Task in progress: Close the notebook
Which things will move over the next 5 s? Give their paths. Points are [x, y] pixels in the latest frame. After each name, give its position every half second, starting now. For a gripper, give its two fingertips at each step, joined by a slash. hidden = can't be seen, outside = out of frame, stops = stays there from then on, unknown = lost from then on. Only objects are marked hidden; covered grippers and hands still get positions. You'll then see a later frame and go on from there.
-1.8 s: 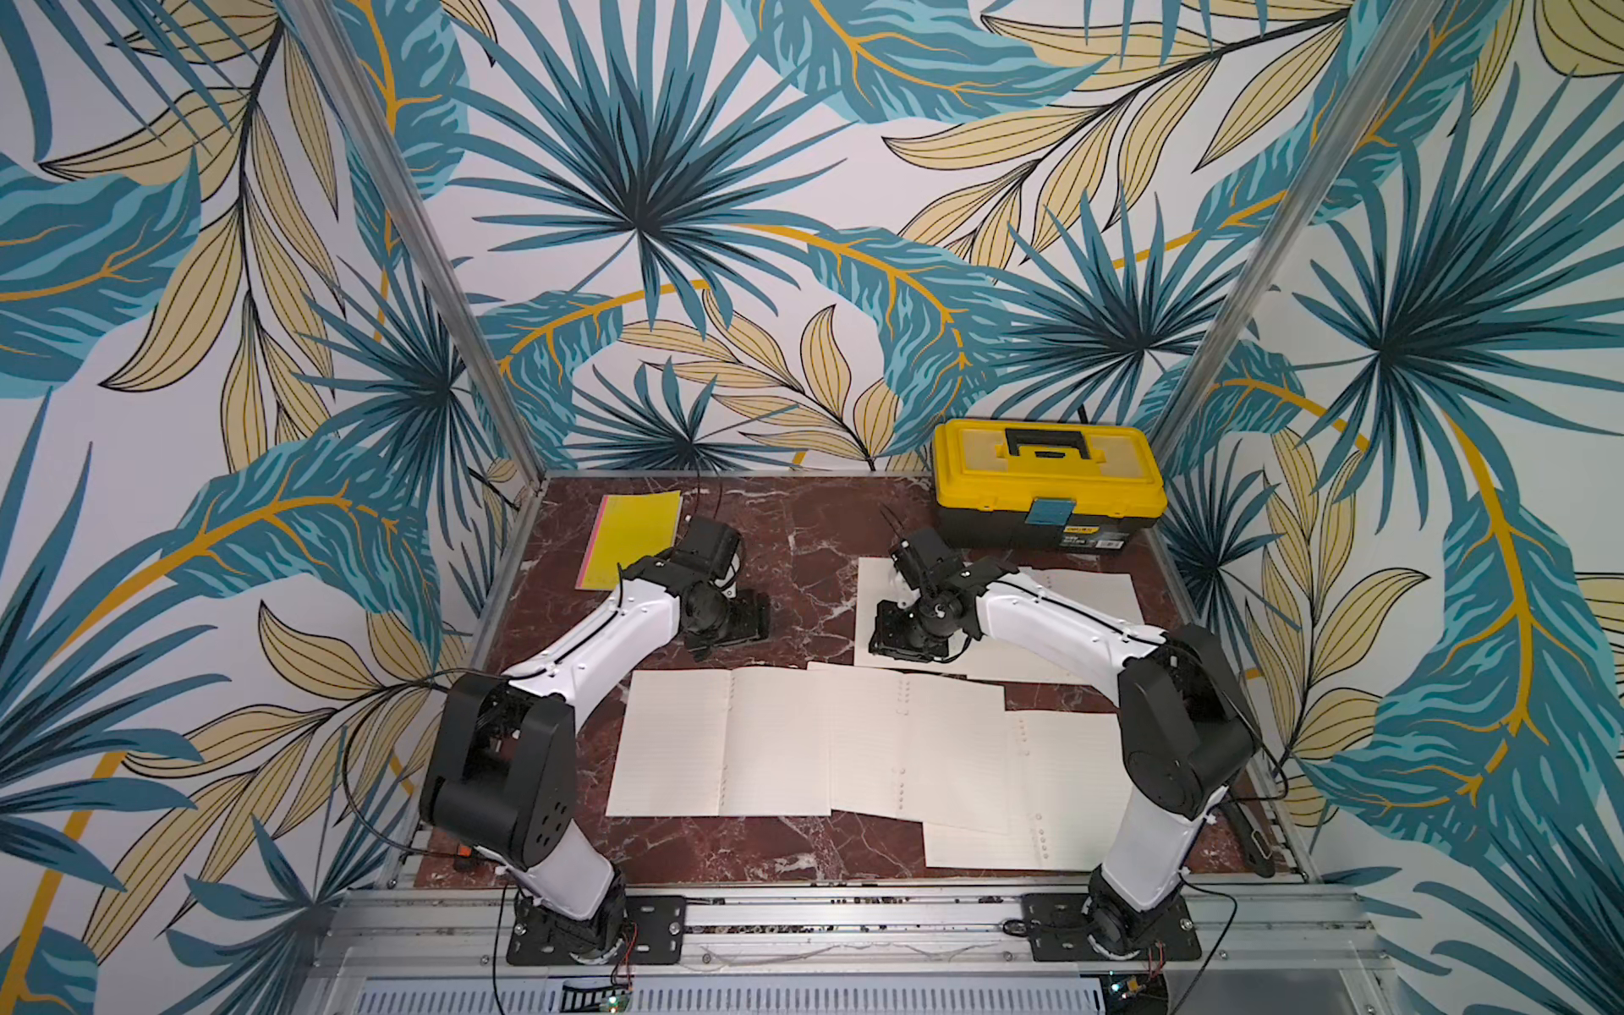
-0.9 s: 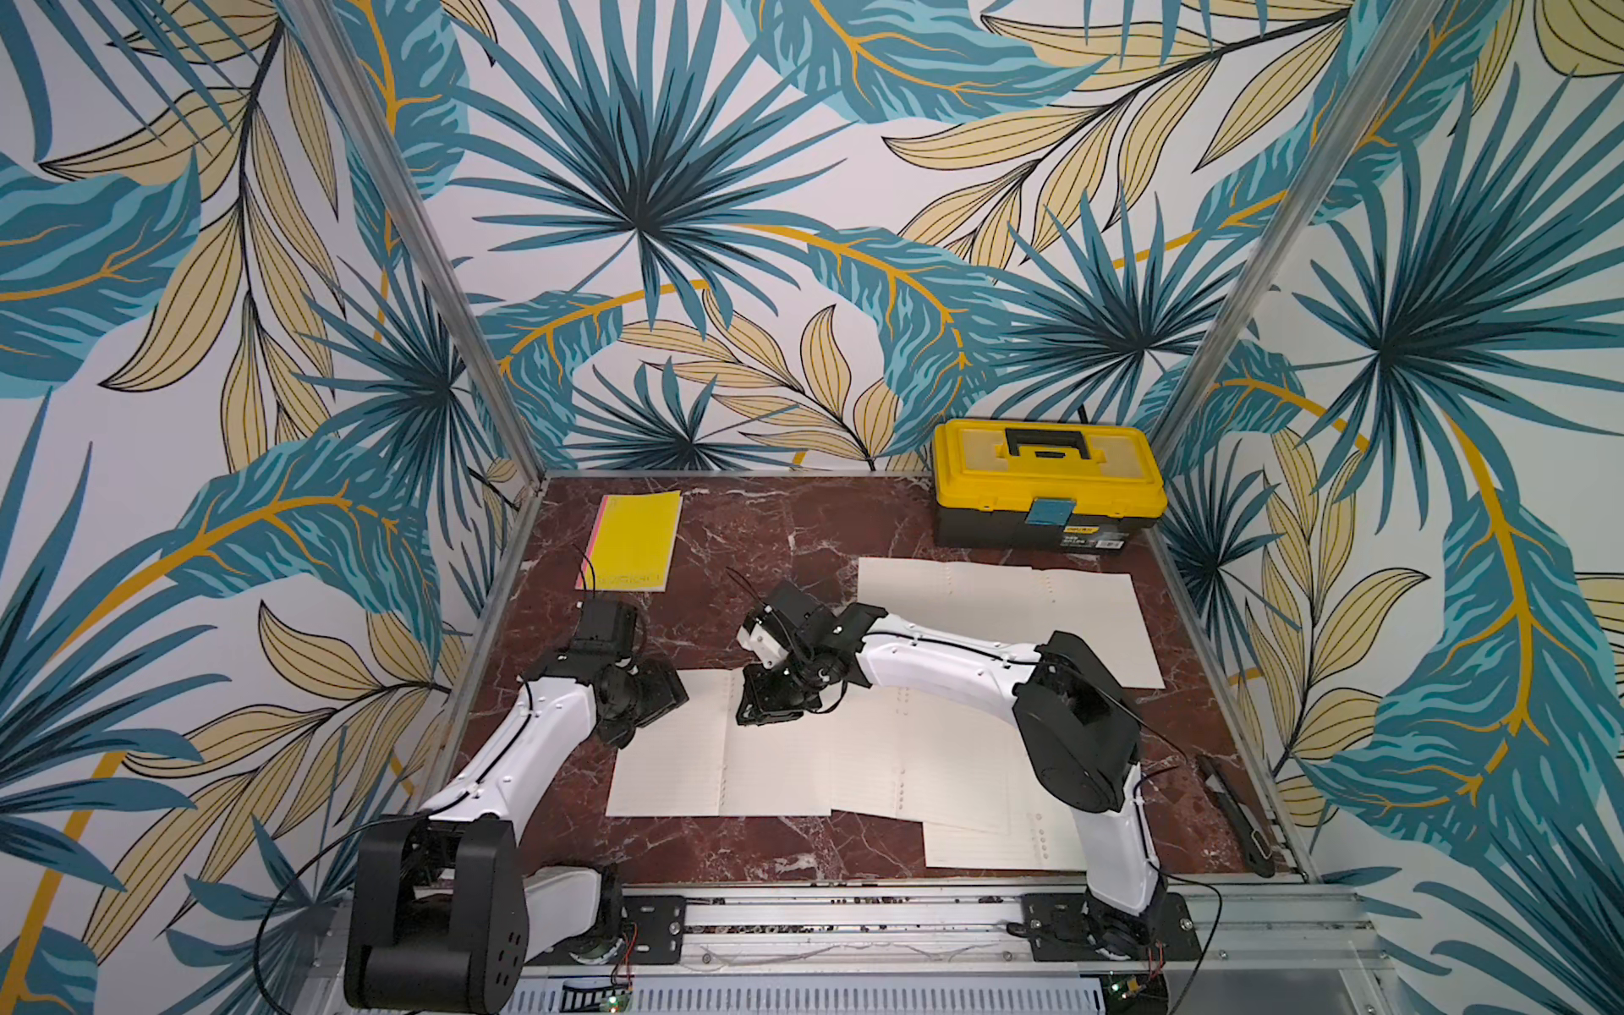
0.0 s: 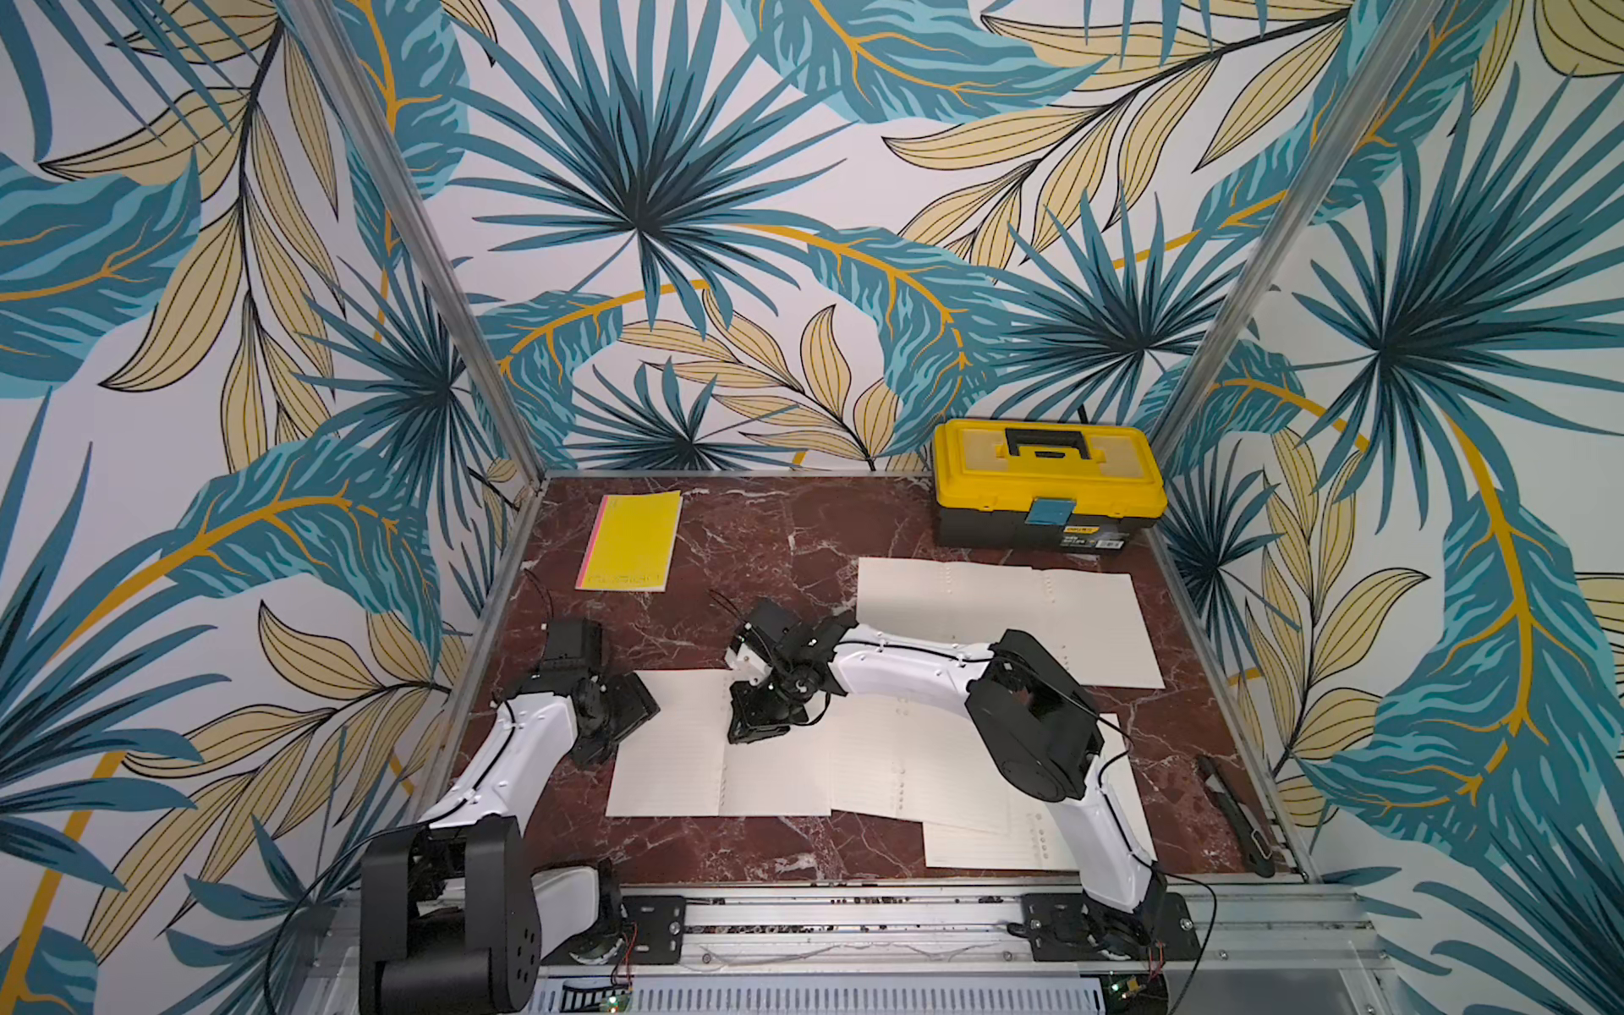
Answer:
green-covered notebook: [723, 741] [723, 741] [723, 741] [721, 728] [730, 694] [741, 662] stops
robot's left gripper: [604, 745]/[648, 709] [602, 743]/[646, 706] [610, 747]/[653, 710] [614, 742]/[656, 707] [617, 735]/[659, 700] [624, 729]/[664, 694] [627, 723]/[667, 689] [625, 705]/[665, 671] [622, 688]/[662, 655] [627, 674]/[667, 644] [635, 646]/[674, 620]
robot's right gripper: [729, 738]/[738, 738] [733, 744]/[740, 744] [733, 743]/[740, 743] [729, 727]/[736, 727] [730, 694]/[737, 693] [749, 657]/[757, 657] [758, 659]/[765, 658] [759, 642]/[767, 641] [743, 666]/[751, 665] [746, 675]/[751, 675] [755, 679]/[760, 679]

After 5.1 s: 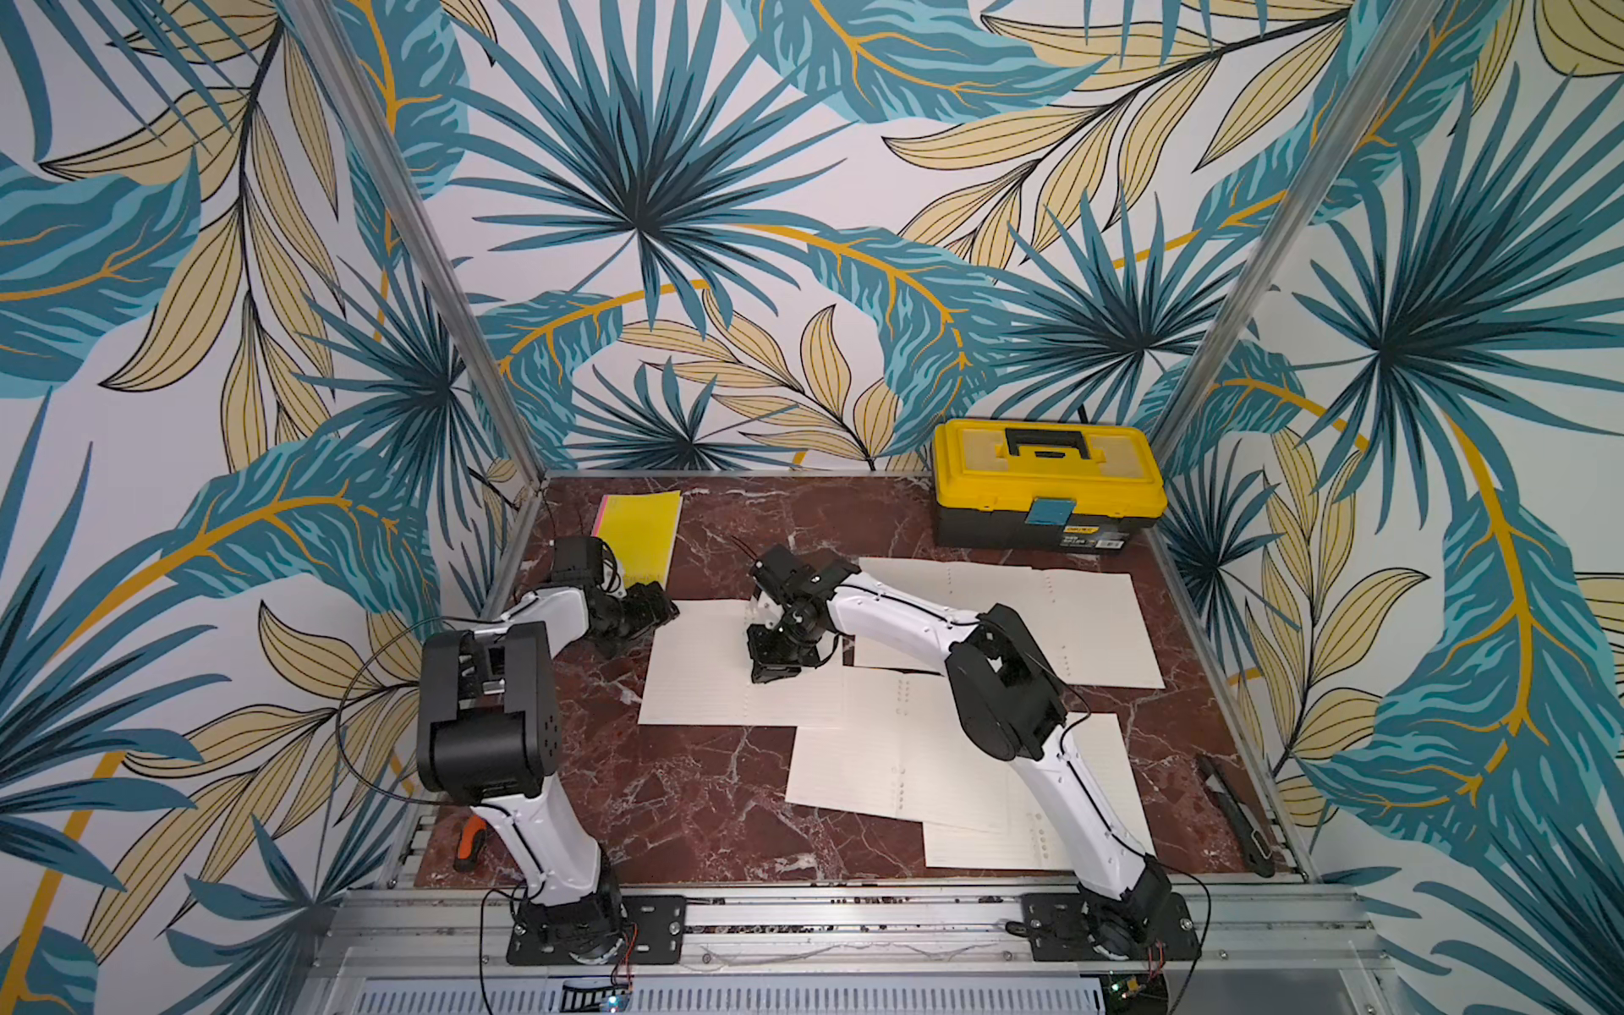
robot's left gripper: [637, 636]/[675, 611] [661, 636]/[702, 618] [672, 640]/[711, 623] [696, 648]/[730, 628] [712, 642]/[742, 621] [732, 641]/[760, 621] [768, 628]/[795, 613] [791, 630]/[818, 618] [768, 622]/[799, 610] [701, 649]/[734, 629] [647, 644]/[681, 618]
robot's right gripper: [755, 679]/[760, 679] [759, 680]/[764, 679] [761, 681]/[767, 681] [760, 681]/[766, 681] [758, 680]/[764, 681] [789, 643]/[795, 644] [814, 628]/[821, 629] [831, 602]/[837, 603] [819, 603]/[826, 605] [765, 627]/[771, 628] [746, 657]/[752, 658]

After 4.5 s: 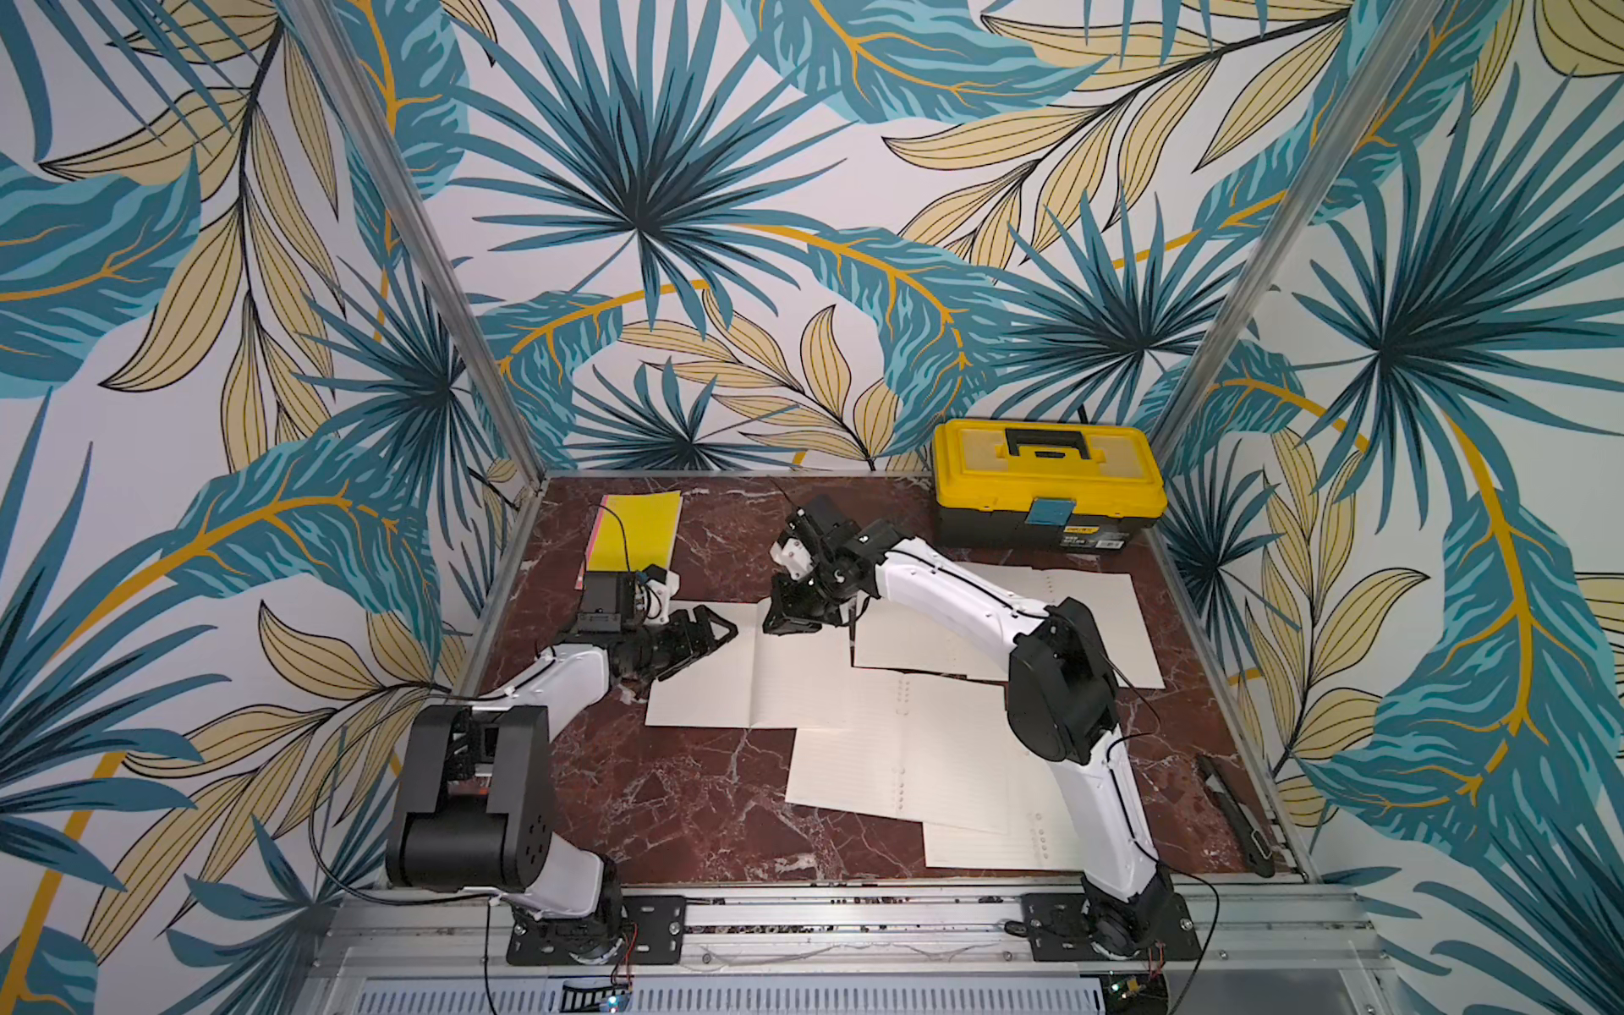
green-covered notebook: [751, 665] [751, 664] [751, 663] [756, 657] [766, 655] [778, 655] [793, 655] [799, 655] stops
robot's left gripper: [701, 649]/[734, 629] [647, 644]/[681, 618] [641, 653]/[676, 626] [644, 655]/[679, 628] [671, 639]/[699, 615] [719, 623]/[743, 607] [748, 609]/[771, 598] [791, 626]/[816, 617] [792, 650]/[827, 642] [781, 657]/[819, 649] [749, 668]/[789, 662]
robot's right gripper: [765, 627]/[771, 628] [746, 657]/[752, 658] [748, 670]/[754, 670] [755, 675]/[760, 675] [763, 675]/[768, 675] [769, 674]/[773, 675] [800, 633]/[804, 634] [849, 619]/[854, 620] [860, 622]/[868, 625] [850, 639]/[861, 642] [843, 666]/[852, 668]

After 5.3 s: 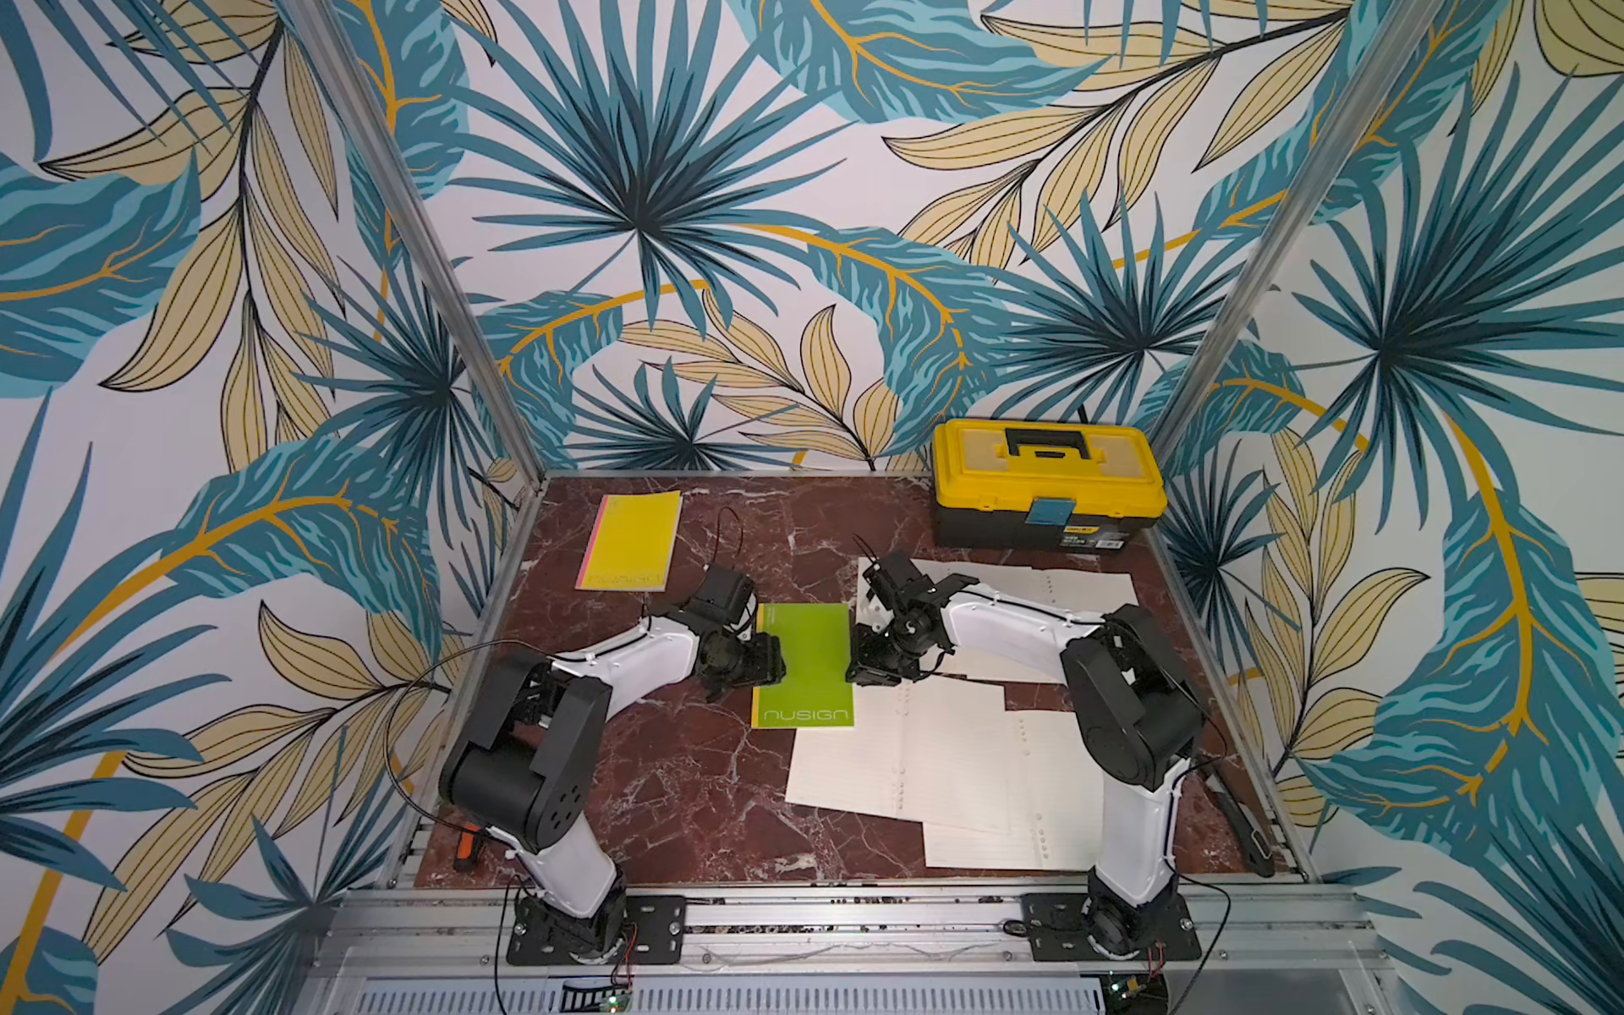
green-covered notebook: [804, 665] [793, 659] [781, 653] [764, 624] [748, 592] [745, 569] [743, 551] stops
robot's left gripper: [746, 678]/[784, 672] [749, 680]/[782, 675] [736, 674]/[767, 667] [719, 639]/[749, 632] [704, 601]/[732, 594] [704, 578]/[730, 570] [704, 561]/[730, 553] [707, 562]/[731, 553] [709, 563]/[732, 554] [704, 580]/[728, 570] [695, 584]/[720, 573]
robot's right gripper: [847, 678]/[856, 680] [843, 686]/[851, 688] [824, 674]/[831, 676] [800, 649]/[807, 651] [779, 609]/[786, 612] [769, 570]/[778, 575] [759, 560]/[769, 567] [755, 534]/[770, 541] [782, 533]/[798, 539] [786, 559]/[798, 564] [783, 574]/[795, 580]

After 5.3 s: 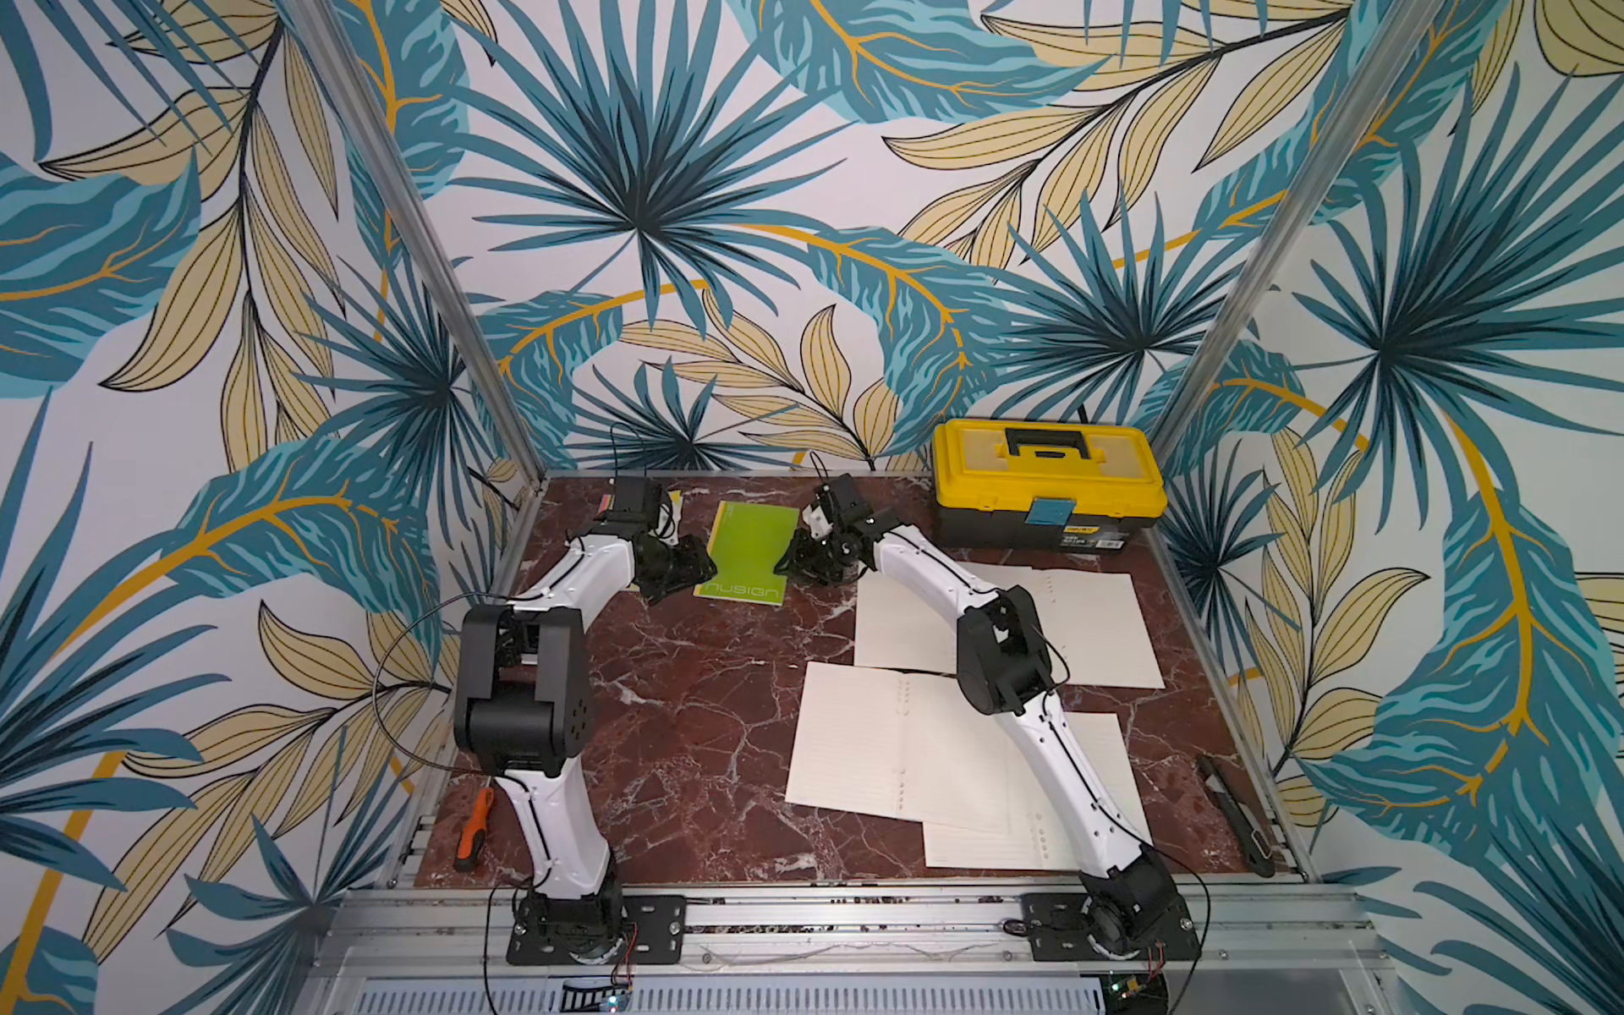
open white notebook: [901, 743] [901, 743] [901, 743] [901, 743] [901, 743] [901, 743] [901, 743] [898, 742] [883, 733] [849, 733] [838, 732]
robot's left gripper: [689, 580]/[715, 570] [688, 585]/[715, 575] [688, 582]/[715, 572] [701, 594]/[729, 584] [733, 625]/[762, 618] [763, 682]/[791, 677] [777, 682]/[804, 677] [782, 684]/[810, 679] [784, 690]/[812, 685] [765, 696]/[795, 692] [726, 707]/[756, 700]
robot's right gripper: [775, 569]/[787, 575] [770, 555]/[782, 563] [765, 533]/[774, 544] [775, 522]/[784, 530] [833, 549]/[840, 553] [888, 675]/[895, 678] [900, 717]/[908, 720] [903, 731]/[909, 734] [887, 721]/[892, 724] [857, 722]/[862, 725] [843, 723]/[849, 725]

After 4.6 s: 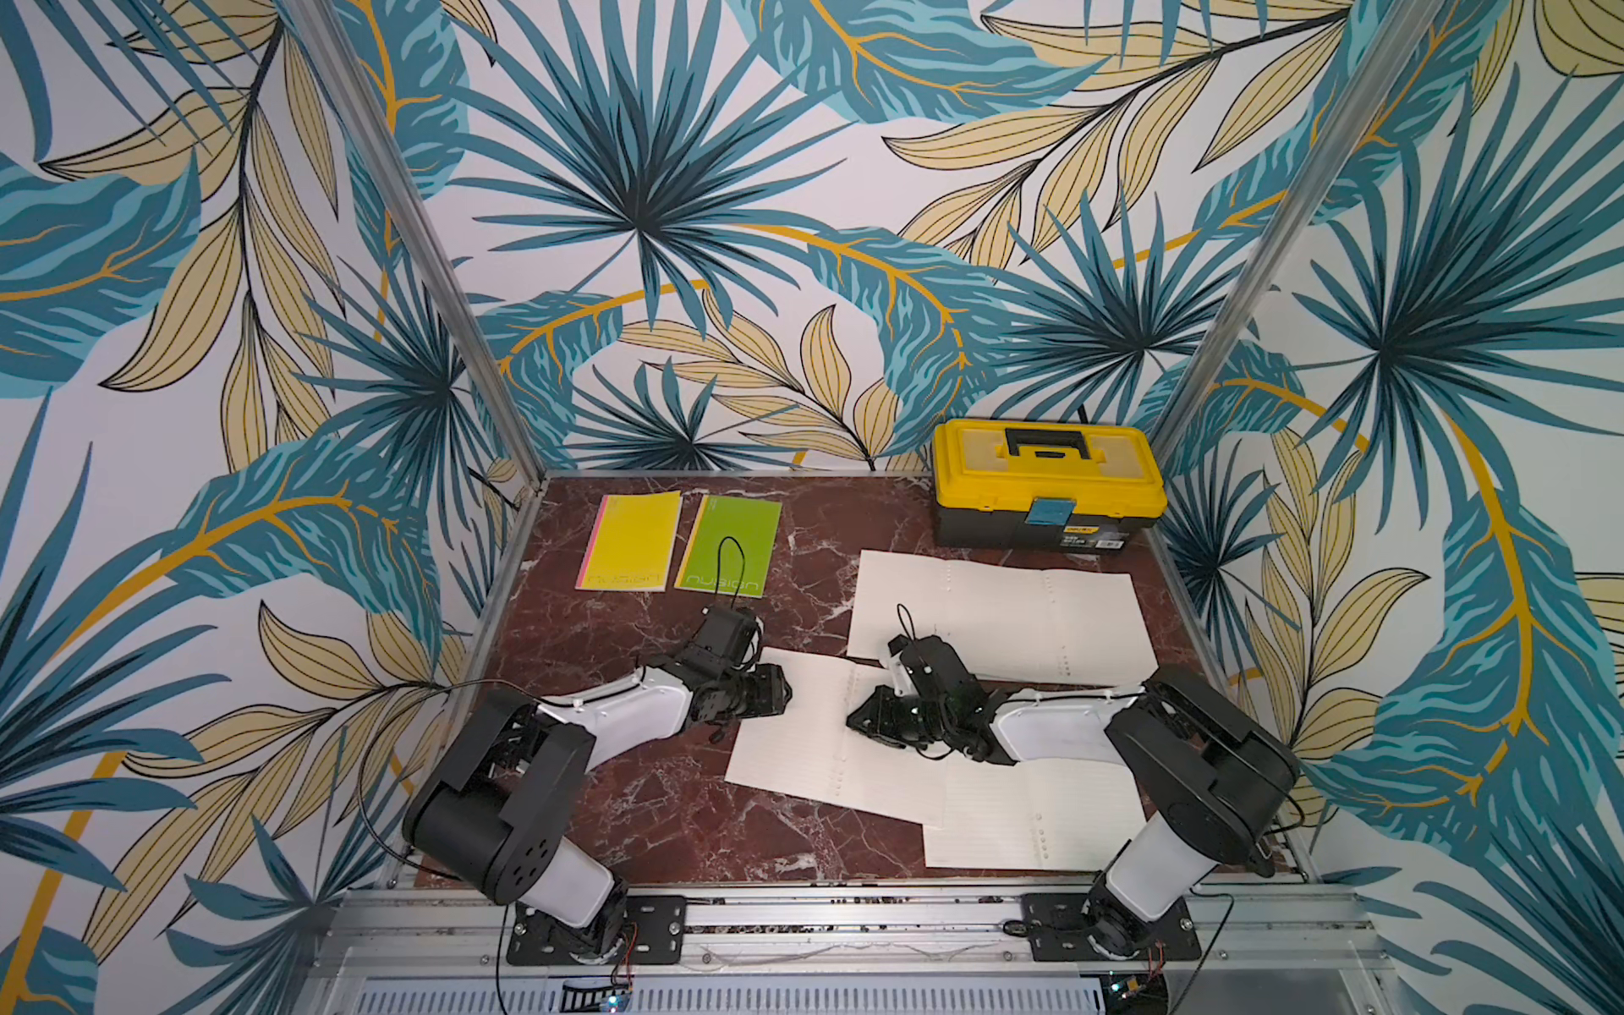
robot's left gripper: [760, 699]/[791, 695] [726, 707]/[757, 701] [736, 707]/[765, 700] [754, 710]/[780, 703] [771, 708]/[794, 701] [789, 703]/[809, 696] [809, 697]/[829, 692] [840, 704]/[860, 700] [887, 709]/[914, 713] stops
robot's right gripper: [850, 723]/[855, 725] [843, 723]/[849, 725] [835, 722]/[841, 723] [830, 721]/[835, 723] [829, 721]/[835, 722] [833, 724]/[839, 726] [865, 726]/[873, 727] [925, 698]/[935, 700] stops

